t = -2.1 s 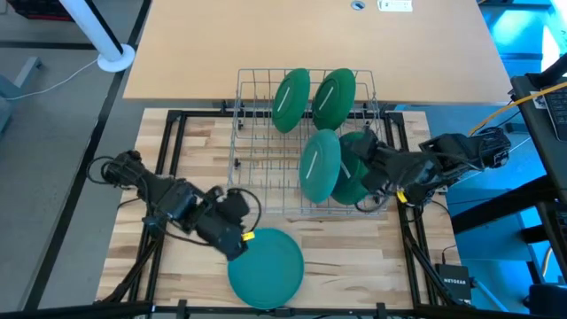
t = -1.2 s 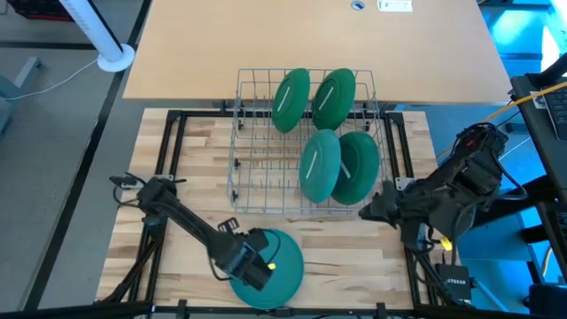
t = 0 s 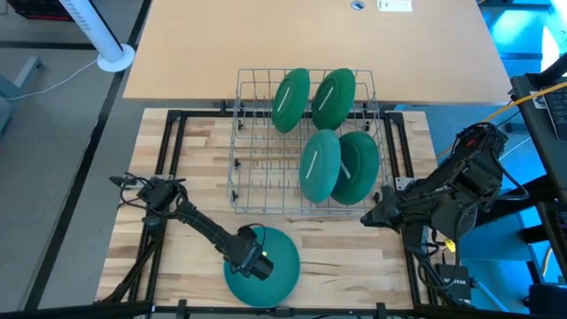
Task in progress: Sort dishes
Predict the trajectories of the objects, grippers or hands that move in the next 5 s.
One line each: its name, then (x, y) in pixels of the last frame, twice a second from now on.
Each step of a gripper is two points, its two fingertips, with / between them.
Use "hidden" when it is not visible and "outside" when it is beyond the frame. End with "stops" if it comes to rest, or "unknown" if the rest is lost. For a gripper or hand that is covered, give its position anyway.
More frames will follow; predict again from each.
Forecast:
teal plate: (261, 267) (261, 278) (252, 291) (249, 286) (250, 282) (253, 281) (256, 283) (258, 286) (260, 288) (261, 289) (261, 292)
robot's left gripper: (226, 247)/(232, 253) (231, 258)/(234, 261) (227, 262)/(227, 262) (224, 254)/(224, 254) (229, 245)/(229, 245) (232, 241)/(232, 241) (232, 243)/(232, 243) (240, 250)/(240, 250) (241, 250)/(241, 250) (242, 252)/(242, 252) (242, 256)/(242, 256)
robot's right gripper: (364, 225)/(361, 222) (364, 225)/(361, 222) (364, 225)/(361, 222) (365, 228)/(362, 225) (360, 246)/(357, 239) (346, 278)/(342, 271) (332, 304)/(329, 297) (303, 314)/(300, 310) (297, 311)/(293, 309) stops

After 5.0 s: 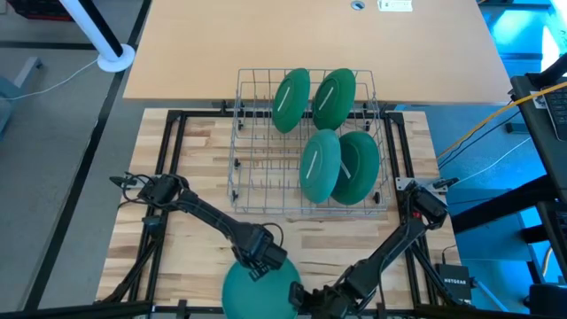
teal plate: (261, 292) (266, 300) (263, 298) (259, 299) (256, 301) (251, 261) (247, 158) (239, 105) (263, 103) (297, 102) (306, 126)
robot's left gripper: (242, 256)/(242, 256) (245, 263)/(245, 263) (240, 263)/(240, 263) (237, 265)/(238, 267) (215, 261)/(218, 268) (204, 227)/(207, 233) (207, 218)/(210, 225) (205, 218)/(208, 224) (205, 231)/(208, 236) (207, 235)/(210, 240) (214, 227)/(217, 232)
robot's right gripper: (296, 309)/(291, 307) (302, 317)/(300, 317) (303, 317)/(302, 317) outside/(303, 317) outside outside (281, 229)/(281, 228) (257, 157)/(257, 156) (249, 182)/(249, 181) (335, 137)/(336, 136) (315, 176)/(315, 175)

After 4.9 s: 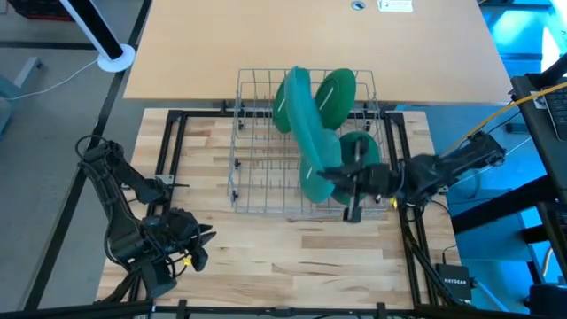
teal plate: (307, 123) (302, 139) (296, 154) (289, 166) (277, 174) (273, 168) (271, 166) (269, 167) (266, 168) (263, 164) (262, 165)
robot's left gripper: (212, 228)/(216, 233) (221, 223)/(224, 228) (226, 225)/(230, 230) (228, 220)/(232, 225) (231, 214)/(235, 219) (231, 214)/(235, 219) (232, 214)/(235, 218) (253, 219)/(257, 225) (256, 222)/(259, 229) (255, 218)/(261, 229) (253, 216)/(259, 228)
robot's right gripper: (319, 169)/(319, 168) (307, 193)/(307, 193) (294, 190)/(294, 190) (291, 198)/(291, 197) (283, 202)/(283, 201) (272, 192)/(273, 191) (269, 191)/(269, 191) (268, 193)/(269, 192) (267, 195)/(267, 194) (262, 188)/(262, 188) (261, 188)/(261, 187)

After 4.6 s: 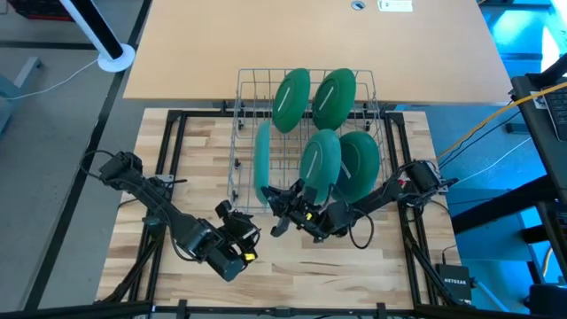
robot's left gripper: (254, 217)/(260, 229) (253, 217)/(259, 229) (251, 218)/(258, 229) (251, 223)/(256, 234) (252, 227)/(256, 237) (251, 228)/(256, 238) (251, 228)/(256, 238) (251, 228)/(256, 238) (246, 226)/(250, 237) (200, 166)/(203, 178) (197, 158)/(202, 166)
robot's right gripper: (262, 188)/(262, 187) (261, 188)/(261, 187) (261, 187)/(261, 186) (261, 183)/(262, 183) (258, 182)/(259, 182) (259, 174)/(259, 173) stops

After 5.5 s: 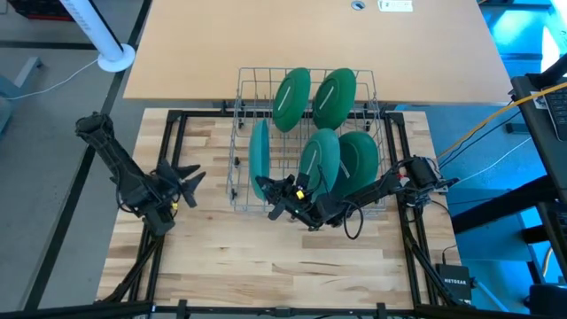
teal plate: (260, 159) (260, 159) (260, 158) (260, 157) (261, 157) (261, 157) (264, 157) (270, 160) (274, 166) (280, 167) (279, 167)
robot's right gripper: (256, 176)/(257, 175) (258, 174)/(258, 173) (258, 174)/(258, 173) (258, 174)/(259, 173) (256, 175)/(260, 170) (253, 183)/(256, 174) (257, 176)/(261, 169) (259, 181)/(264, 174) (271, 185)/(277, 181) (283, 179)/(291, 179) (281, 177)/(289, 177)

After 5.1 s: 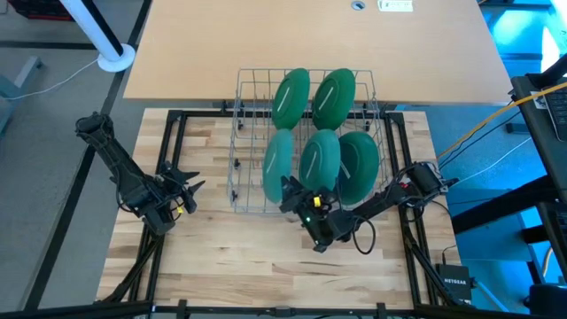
robot's left gripper: (200, 174)/(205, 181) (200, 174)/(205, 181) (200, 174)/(205, 181) (200, 174)/(205, 181) (198, 170)/(203, 177) (202, 165)/(207, 171) (219, 177)/(224, 184) (253, 188)/(253, 198) (234, 165)/(234, 174) (228, 164)/(228, 172) (228, 167)/(229, 174)
robot's right gripper: (282, 176)/(290, 177) (287, 186)/(294, 187) (300, 202)/(304, 204) (327, 261)/(319, 240) (367, 268)/(368, 240) (371, 193)/(379, 173) (366, 185)/(372, 168) (360, 192)/(366, 175) stops

